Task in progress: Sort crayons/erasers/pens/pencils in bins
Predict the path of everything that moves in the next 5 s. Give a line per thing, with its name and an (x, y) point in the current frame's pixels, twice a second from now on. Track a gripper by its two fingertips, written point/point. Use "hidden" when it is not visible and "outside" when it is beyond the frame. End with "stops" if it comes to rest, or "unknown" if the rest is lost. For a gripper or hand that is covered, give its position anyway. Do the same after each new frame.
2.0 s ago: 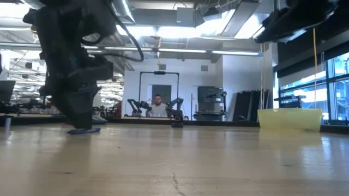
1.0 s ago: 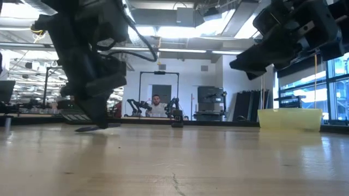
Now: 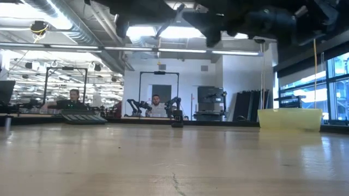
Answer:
blue pen: (170, 21) (166, 13) (166, 11) (166, 13) (166, 14) hidden hidden hidden hidden hidden hidden
robot's left gripper: (175, 18)/(176, 17) (176, 3)/(177, 1) (176, 0)/outside (176, 1)/outside (172, 18)/(174, 12) (157, 20)/(160, 12) (137, 13)/(139, 6) (137, 14)/(138, 10) (137, 14)/(138, 10) (140, 8)/(140, 3) (158, 1)/outside
robot's right gripper: outside/(184, 17) outside/(169, 6) outside outside outside/(171, 0) (189, 5)/(188, 7) (281, 38)/(280, 41) outside outside outside (288, 48)/(287, 51)

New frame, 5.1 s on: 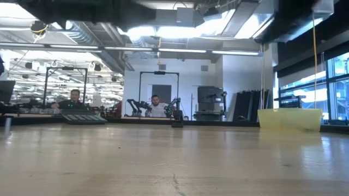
robot's left gripper: (157, 12)/(157, 7) (124, 1)/outside outside outside (93, 15)/(90, 11) (96, 25)/(93, 21) (97, 39)/(97, 39) (96, 45)/(96, 45) (93, 50)/(93, 50) stops
robot's right gripper: (266, 42)/(265, 46) (212, 2)/(211, 8) outside outside (264, 16)/(261, 20) (267, 37)/(264, 40) (269, 47)/(269, 48) (275, 36)/(275, 36) (297, 27)/(297, 27) (310, 18)/(309, 18) (306, 17)/(305, 18)

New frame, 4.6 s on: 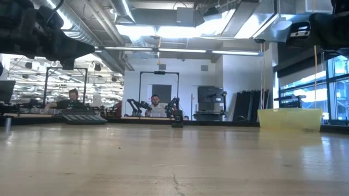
robot's left gripper: (94, 50)/(94, 50) (96, 51)/(95, 50) (98, 50)/(98, 50) (98, 52)/(98, 51) (98, 48)/(98, 48) (96, 36)/(96, 36) (96, 37)/(96, 37) (94, 21)/(94, 20) (97, 42)/(97, 42) stops
robot's right gripper: (313, 17)/(312, 17) (298, 16)/(297, 16) (281, 32)/(280, 32) outside (324, 5)/(324, 5) (321, 2)/(320, 2) (282, 23)/(281, 24) outside outside stops

